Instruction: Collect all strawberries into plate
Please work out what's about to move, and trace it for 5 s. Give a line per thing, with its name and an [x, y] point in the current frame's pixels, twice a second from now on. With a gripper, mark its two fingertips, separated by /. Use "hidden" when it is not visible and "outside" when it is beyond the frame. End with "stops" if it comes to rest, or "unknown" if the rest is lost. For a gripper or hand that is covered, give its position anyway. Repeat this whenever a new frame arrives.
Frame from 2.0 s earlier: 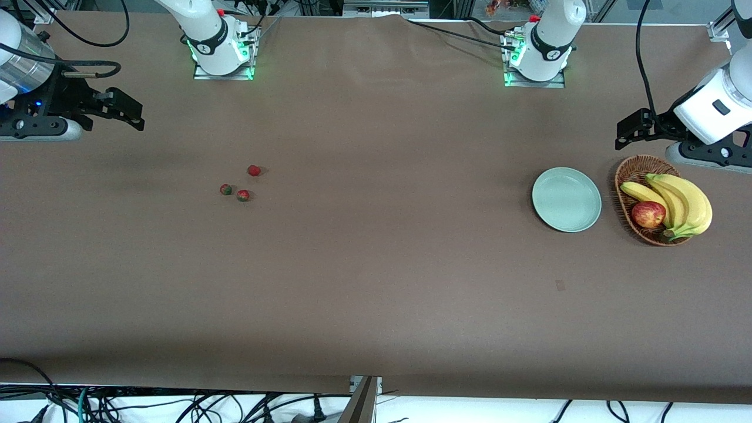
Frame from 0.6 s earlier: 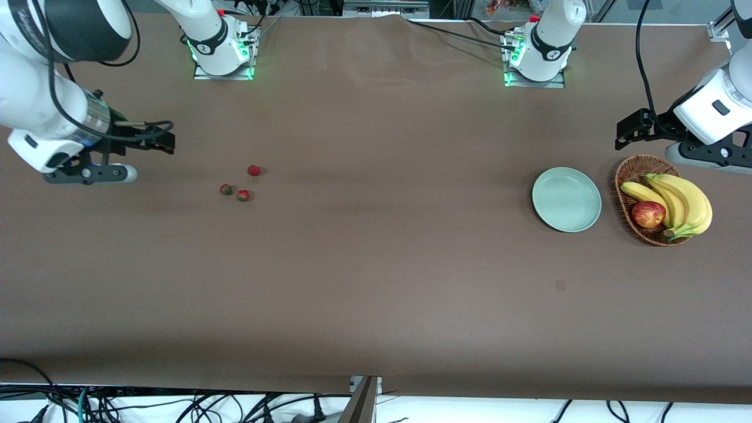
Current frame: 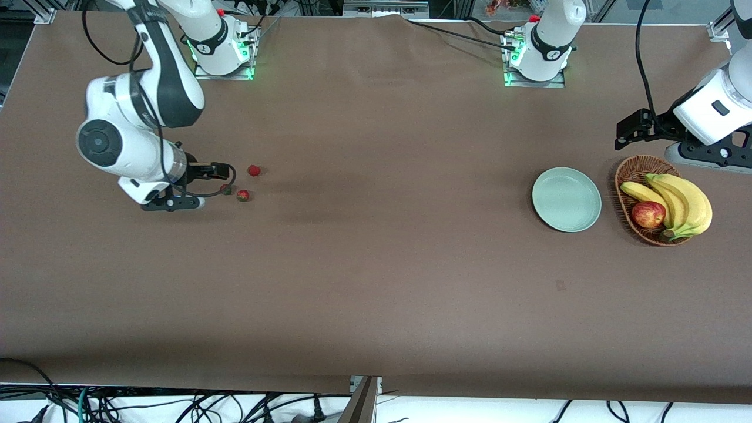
red strawberry: [254, 170] hidden hidden hidden hidden hidden hidden hidden hidden hidden [448, 174]
robot's right gripper: [189, 178]/[223, 177] [225, 176]/[253, 178] [249, 172]/[276, 176] [245, 174]/[272, 177] [244, 173]/[269, 176] [250, 173]/[263, 175] [251, 178]/[263, 179] [272, 197]/[285, 200] [367, 202]/[379, 207] [444, 185]/[454, 190] [449, 182]/[466, 190]

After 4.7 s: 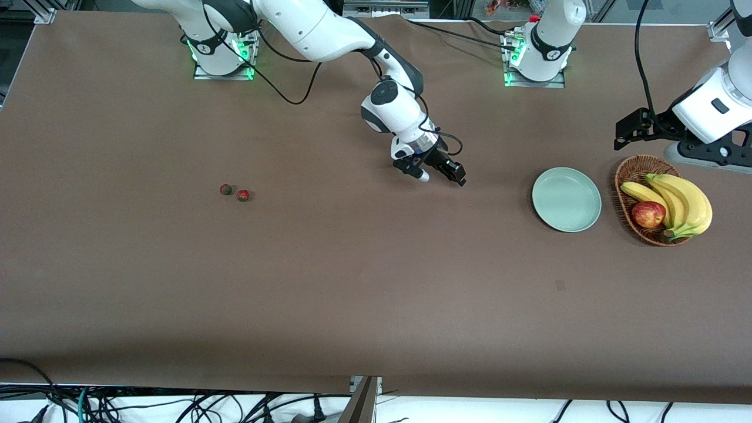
red strawberry: [243, 195] [243, 195] [243, 195] hidden hidden hidden hidden hidden [269, 196] hidden hidden
robot's left gripper: [617, 146]/[664, 153] [615, 146]/[662, 153] [589, 168]/[630, 175] [515, 178]/[550, 183] [457, 171]/[489, 175] [434, 175]/[463, 178] [429, 171]/[457, 174] [434, 173]/[445, 173] [445, 181]/[456, 181] [516, 197]/[528, 198] [566, 199]/[577, 200]
robot's right gripper: [453, 180]/[463, 185] [440, 191]/[458, 201] [372, 201]/[398, 209] [267, 213]/[298, 215] [228, 206]/[256, 206] [230, 195]/[254, 195] [234, 195]/[252, 195] [239, 195]/[250, 195] [260, 194]/[270, 194] [304, 192]/[314, 194] [381, 199]/[390, 203]

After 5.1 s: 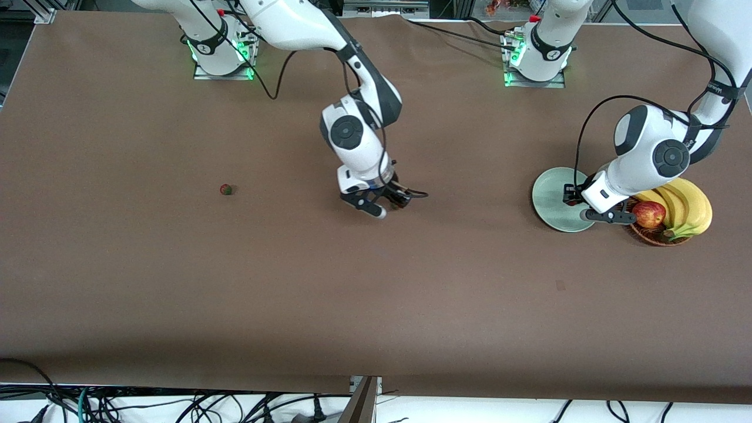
red strawberry: hidden [435, 197] [454, 193] [455, 193] [455, 193] hidden hidden hidden hidden hidden hidden
robot's left gripper: [565, 198]/[577, 200] [561, 198]/[583, 200] [560, 202]/[592, 205] [514, 197]/[546, 196] [454, 183]/[485, 178] [437, 187]/[465, 181] [438, 193]/[466, 186] [448, 195]/[461, 192] [460, 197]/[470, 194] [521, 198]/[532, 196] [570, 203]/[582, 203]
robot's right gripper: [393, 202]/[401, 206] [436, 187]/[445, 191] [430, 188]/[447, 196] [376, 191]/[400, 199] [289, 196]/[316, 199] [218, 196]/[245, 194] [207, 192]/[233, 190] [214, 191]/[236, 189] [221, 191]/[234, 190] [227, 194]/[237, 193] [288, 208]/[299, 208]

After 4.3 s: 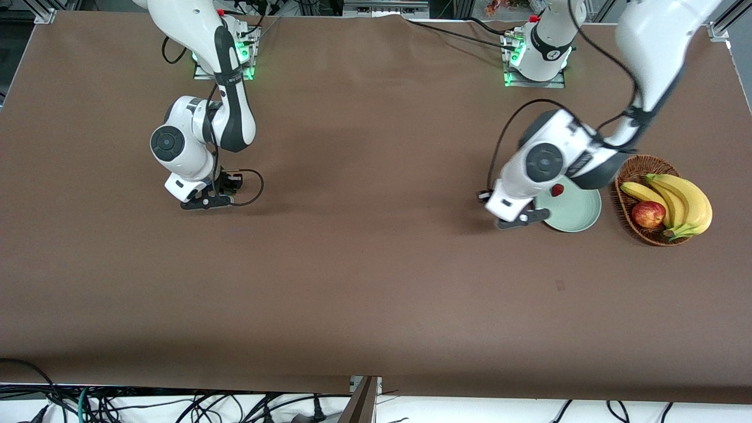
robot's left gripper: [490, 198]/[501, 196] [556, 202]/[567, 201] [578, 207]/[589, 207] [571, 207]/[592, 207] [568, 210]/[600, 211] [542, 206]/[575, 206] [481, 186]/[513, 186] [432, 164]/[461, 167] [432, 166]/[460, 170] [437, 168]/[451, 169] [452, 177]/[463, 177]
robot's right gripper: [223, 191]/[233, 190] [257, 206]/[267, 205] [348, 204]/[358, 206] [418, 196]/[428, 200] [425, 190]/[444, 200] [384, 196]/[408, 207] [308, 192]/[341, 206] [255, 181]/[292, 193] [196, 167]/[235, 176] [134, 136]/[176, 141] [118, 128]/[161, 131]

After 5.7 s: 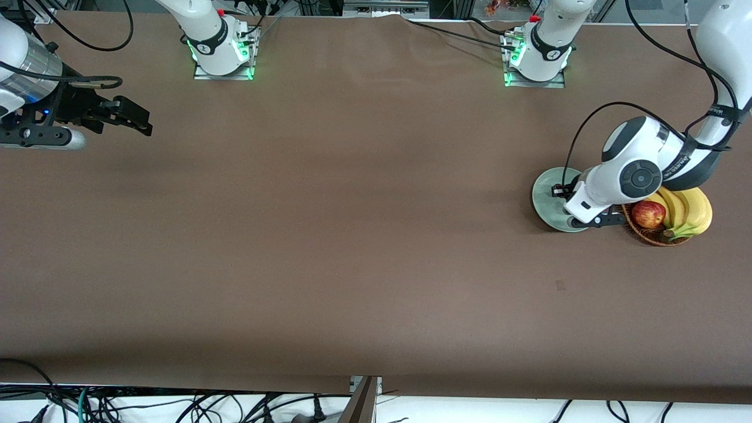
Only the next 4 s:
robot's left gripper: [558, 191]/[570, 190] [560, 197]/[572, 196] [560, 205]/[592, 204] [598, 198]/[636, 200] [624, 181]/[662, 186] [637, 148]/[682, 153] [634, 136]/[682, 143] stops
robot's right gripper: [105, 130]/[149, 132] [90, 131]/[136, 133] [89, 137]/[134, 141] stops

